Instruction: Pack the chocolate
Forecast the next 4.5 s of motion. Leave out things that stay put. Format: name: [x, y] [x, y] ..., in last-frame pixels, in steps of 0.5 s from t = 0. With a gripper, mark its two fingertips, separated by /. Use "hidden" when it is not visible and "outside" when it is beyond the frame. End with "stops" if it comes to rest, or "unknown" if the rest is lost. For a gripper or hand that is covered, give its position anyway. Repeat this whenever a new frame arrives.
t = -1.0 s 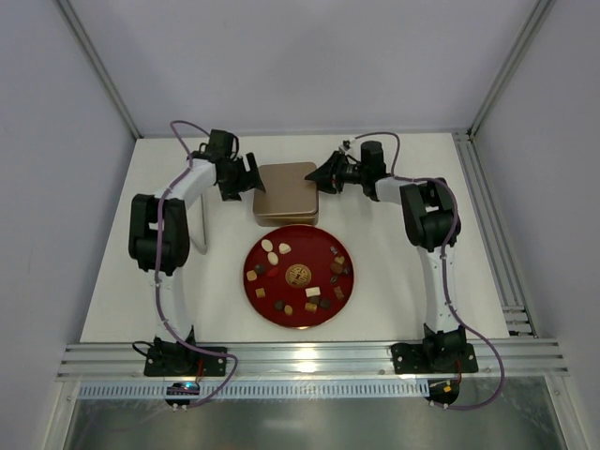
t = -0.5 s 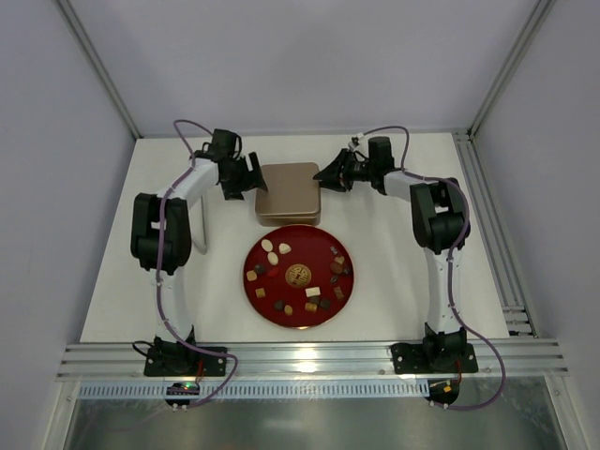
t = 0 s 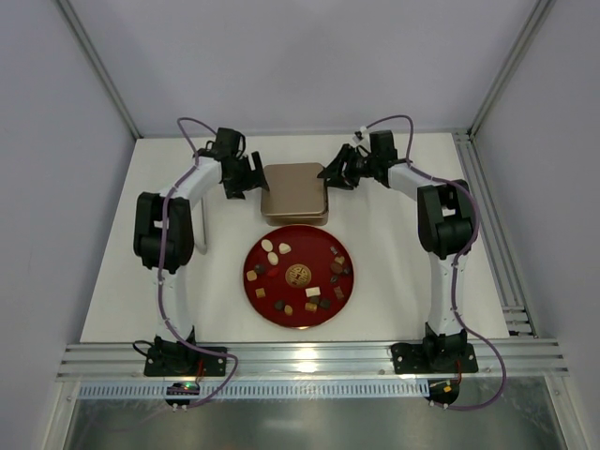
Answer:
robot's left gripper: [247, 198]/[269, 190] [252, 193]/[274, 185] [255, 195]/[277, 187] [263, 193]/[285, 186] [269, 190]/[291, 183] [268, 193]/[291, 188] [265, 196]/[288, 190] [265, 196]/[288, 189] [254, 186]/[279, 180] [237, 192]/[265, 187]
robot's right gripper: [319, 178]/[326, 185] [321, 176]/[328, 183] [330, 169]/[337, 175] [330, 178]/[340, 183] [324, 182]/[336, 188] [324, 193]/[333, 197] [325, 197]/[333, 200] [327, 195]/[335, 198] [329, 171]/[339, 174] [352, 172]/[380, 175]

